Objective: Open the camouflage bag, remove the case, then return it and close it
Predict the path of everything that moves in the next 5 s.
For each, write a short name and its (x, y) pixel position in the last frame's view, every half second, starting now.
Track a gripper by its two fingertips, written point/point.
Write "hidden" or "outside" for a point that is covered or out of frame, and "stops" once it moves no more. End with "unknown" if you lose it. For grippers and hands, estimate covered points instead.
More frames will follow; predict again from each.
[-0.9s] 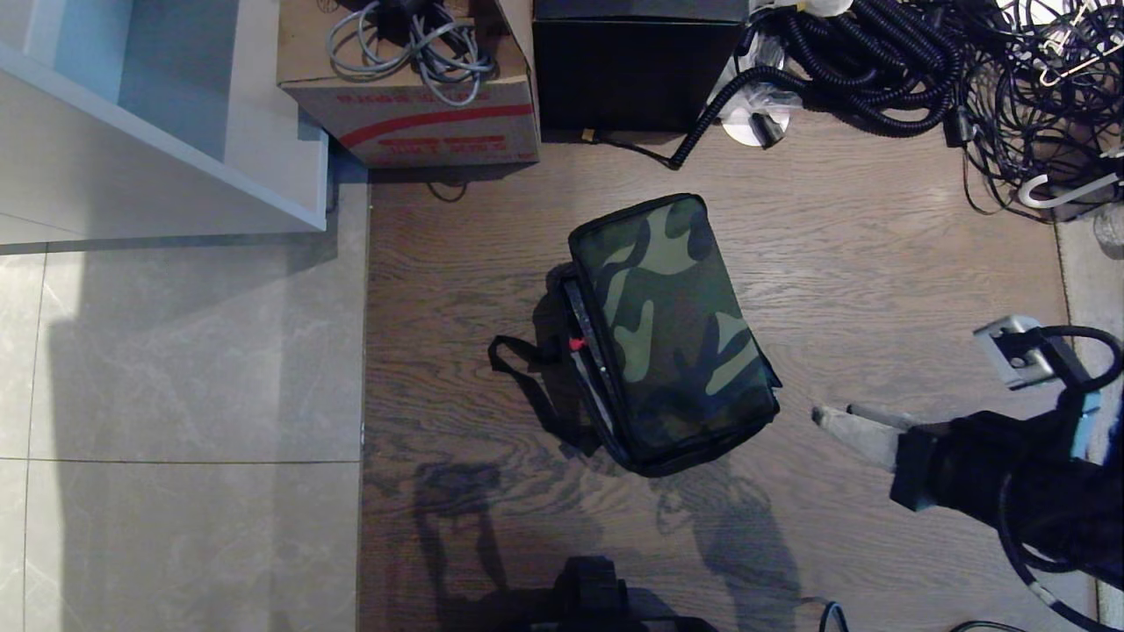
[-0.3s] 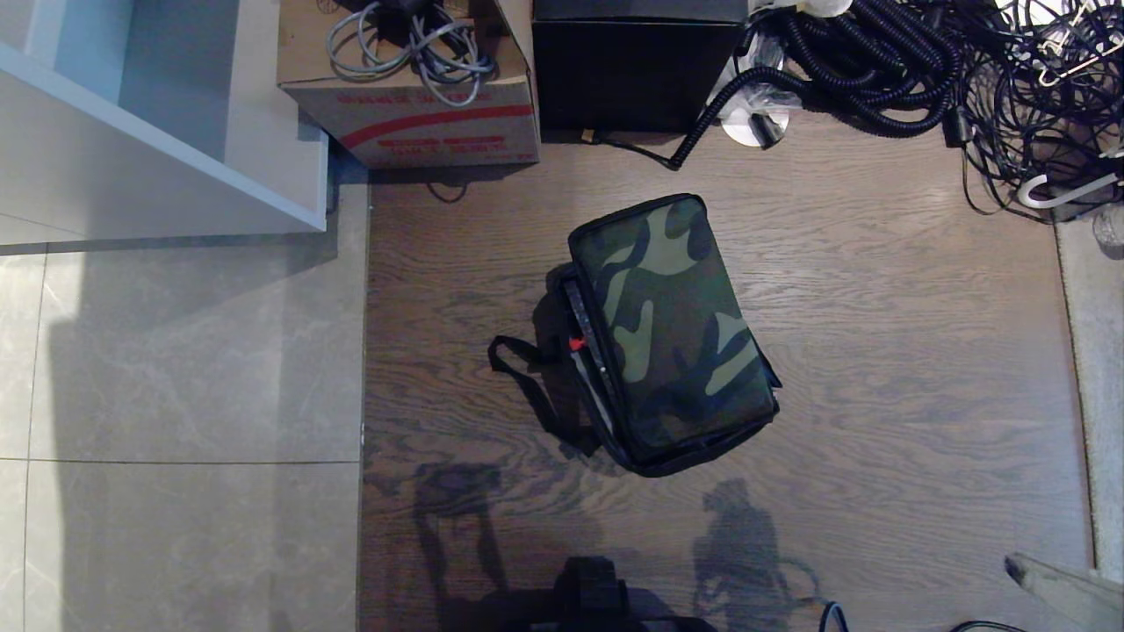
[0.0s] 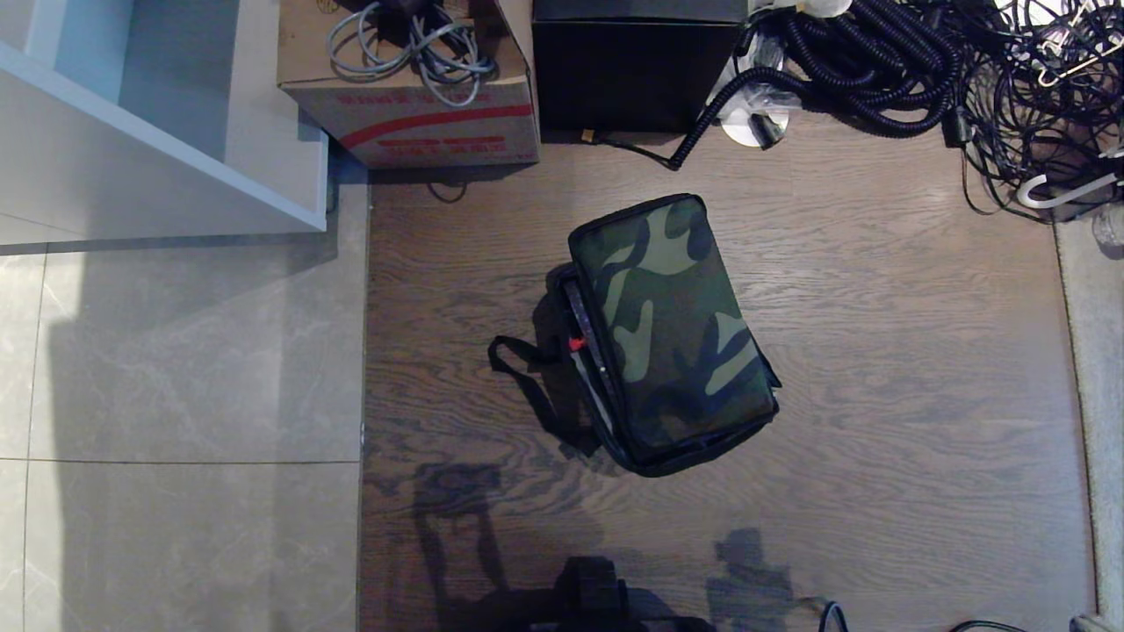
robot's right gripper: (1065, 624)/(1067, 623) (1122, 628)/outside outside stops

